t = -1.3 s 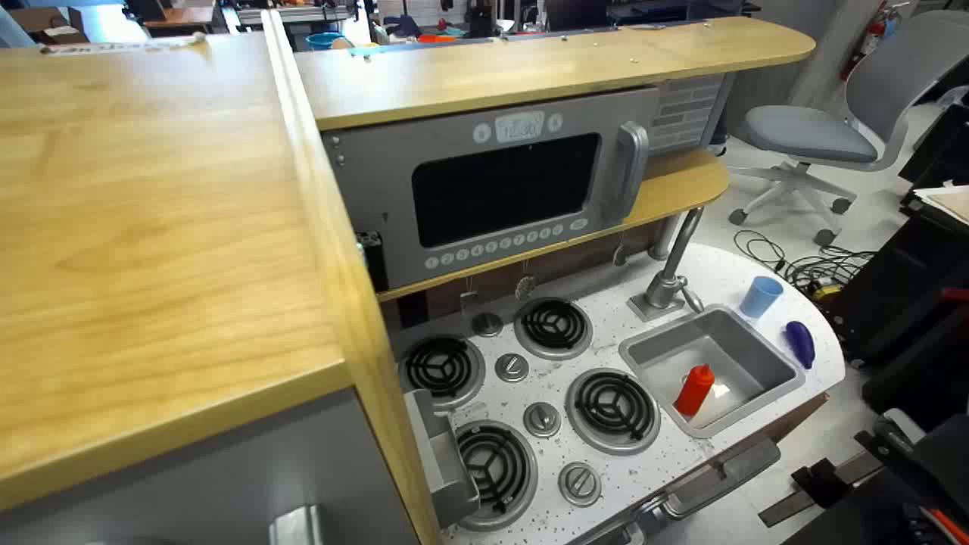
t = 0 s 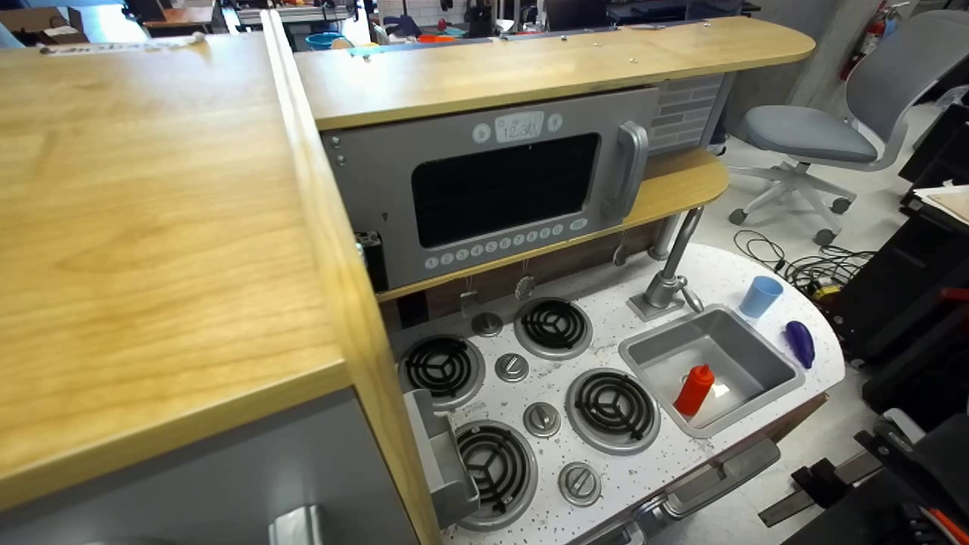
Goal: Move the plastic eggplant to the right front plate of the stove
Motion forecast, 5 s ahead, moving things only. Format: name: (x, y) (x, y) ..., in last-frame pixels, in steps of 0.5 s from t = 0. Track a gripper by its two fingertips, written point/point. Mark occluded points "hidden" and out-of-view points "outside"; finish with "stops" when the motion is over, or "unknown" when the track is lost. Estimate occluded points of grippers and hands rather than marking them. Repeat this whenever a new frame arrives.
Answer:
gripper: outside outside outside (902, 141)/(826, 140) (877, 217)/(808, 216) (878, 270)/(811, 269) (888, 303)/(821, 302) (877, 322)/(812, 320) (869, 334)/(805, 331) (859, 340)/(797, 338) (847, 344)/(788, 343)

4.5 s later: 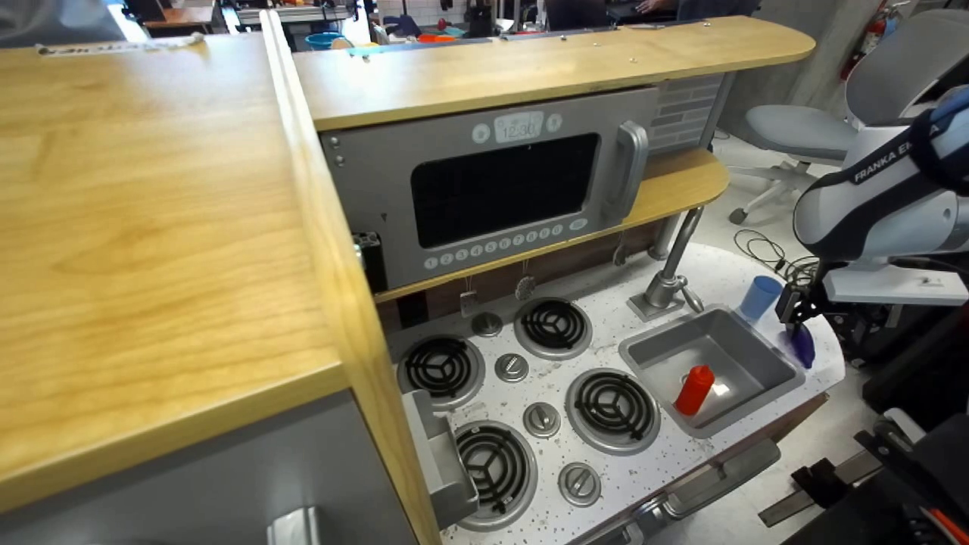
purple plastic eggplant: (799, 344) (799, 344) (799, 341) (799, 338) (806, 327) (784, 329) (737, 355) (694, 382) (665, 386) (644, 395) (635, 400)
gripper: (858, 341)/(796, 338) (846, 344)/(788, 343) (816, 340)/(793, 339) (807, 334)/(787, 334) (815, 326)/(796, 329) (793, 314)/(776, 321) (730, 344)/(715, 353) (689, 365)/(675, 377) (662, 369)/(652, 384) (639, 383)/(632, 401) (630, 386)/(626, 405)

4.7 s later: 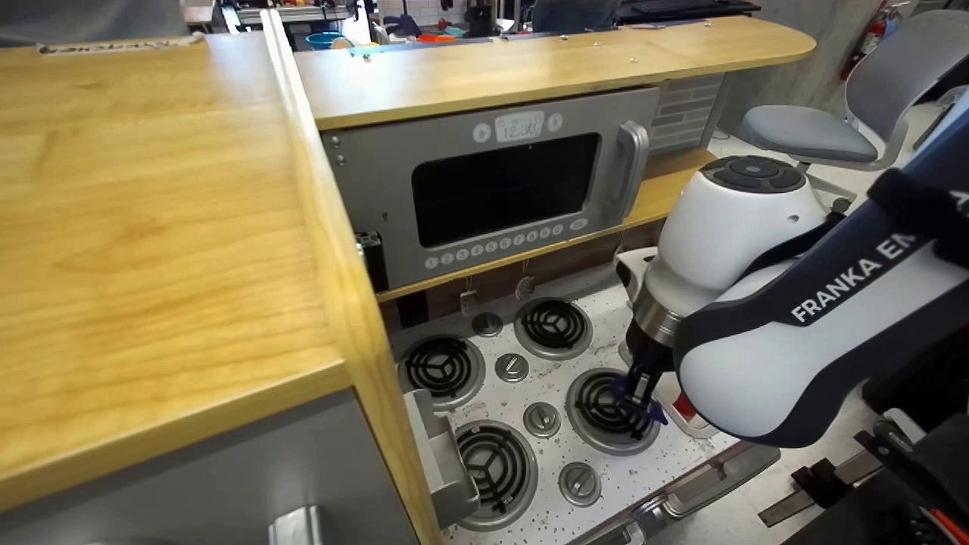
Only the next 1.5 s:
gripper: (632, 386)/(626, 404) (630, 383)/(626, 404) (639, 350)/(629, 397) (711, 323)/(689, 364)

